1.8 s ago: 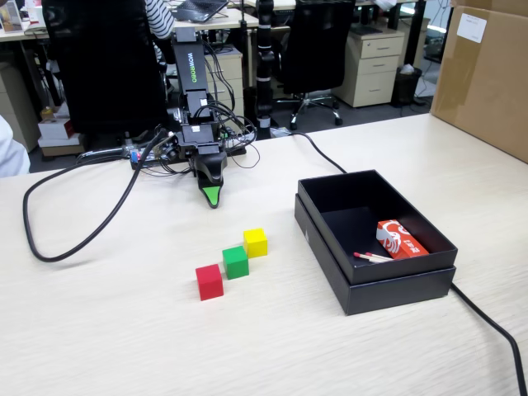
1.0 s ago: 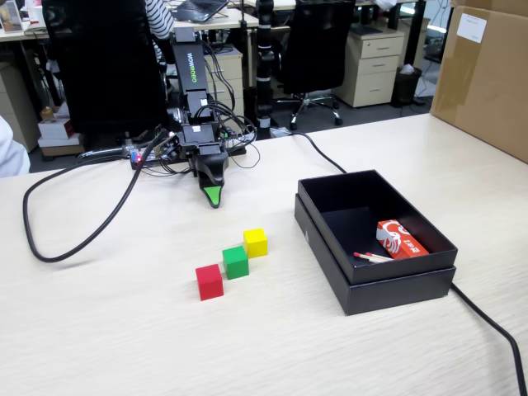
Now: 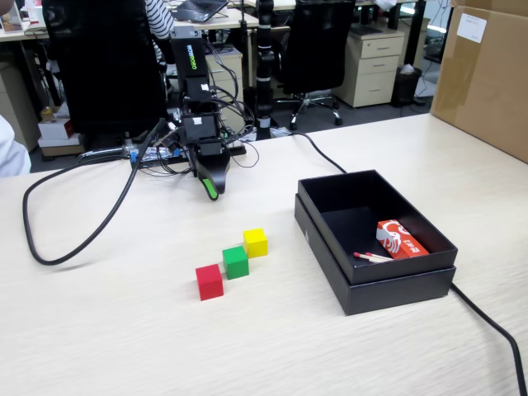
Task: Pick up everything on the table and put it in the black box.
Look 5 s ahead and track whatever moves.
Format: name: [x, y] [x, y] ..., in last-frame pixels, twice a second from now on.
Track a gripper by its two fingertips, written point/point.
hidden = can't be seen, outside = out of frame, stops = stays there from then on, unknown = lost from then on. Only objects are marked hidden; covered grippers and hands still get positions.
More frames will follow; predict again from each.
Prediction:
yellow cube: [256, 243] [256, 243] [256, 243] [256, 243] [270, 220] [293, 184] [315, 147] [338, 173] [349, 202] [346, 213] [349, 219]
black robot gripper: [214, 199]/[220, 192] [231, 195]/[241, 191] [243, 206]/[256, 208] [249, 227]/[264, 233] [265, 215]/[280, 222] [288, 183]/[305, 188] [311, 152]/[330, 154] [334, 177]/[353, 181] [344, 204]/[364, 210] [339, 210]/[363, 216] [336, 192]/[366, 191]

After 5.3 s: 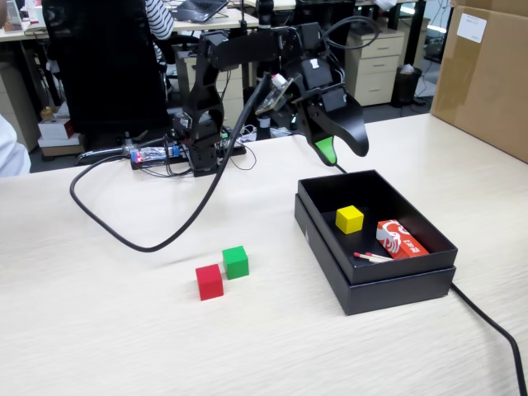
green cube: [236, 262] [236, 262] [236, 262] [236, 262] [236, 262] [236, 262] [236, 262] [235, 257] [238, 231] [298, 160] [318, 192]
black robot gripper: [332, 164]/[363, 154] [259, 158]/[279, 144] [247, 174]/[264, 168] [236, 191]/[248, 193] [229, 214]/[240, 221] [232, 247]/[241, 257] [233, 258]/[244, 277] [233, 259]/[239, 274] [234, 233]/[243, 247] [295, 165]/[312, 172] [314, 195]/[330, 203]

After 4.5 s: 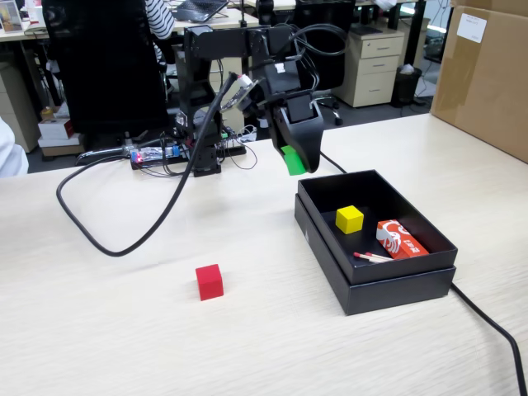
green cube: [298, 160] [318, 192] [334, 220] [336, 232] stops
black robot gripper: [295, 165]/[312, 172] [314, 195]/[330, 203] [329, 218]/[346, 228] [325, 207]/[351, 217] [308, 164]/[334, 154] [246, 162]/[262, 154] [218, 169]/[228, 169] [204, 193]/[209, 199] [197, 237]/[196, 253] [200, 263]/[198, 282] [205, 273]/[206, 290]

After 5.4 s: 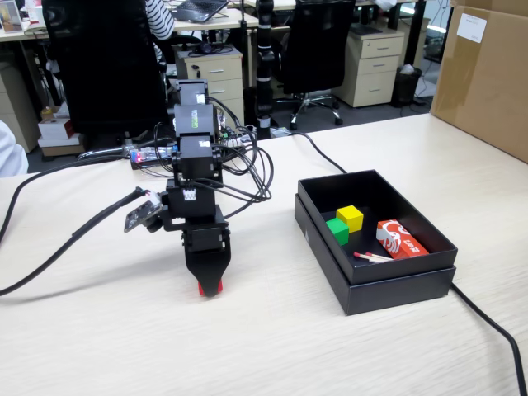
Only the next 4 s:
red cube: [209, 279] [247, 186] [339, 199] [346, 210] stops
black robot gripper: [208, 279]/[210, 295] [242, 191]/[253, 201] [334, 202]/[351, 208] [333, 210]/[364, 214] [294, 190]/[318, 183] [247, 163]/[257, 142] [230, 185]/[236, 167] [223, 205]/[225, 186] [223, 206]/[225, 184]

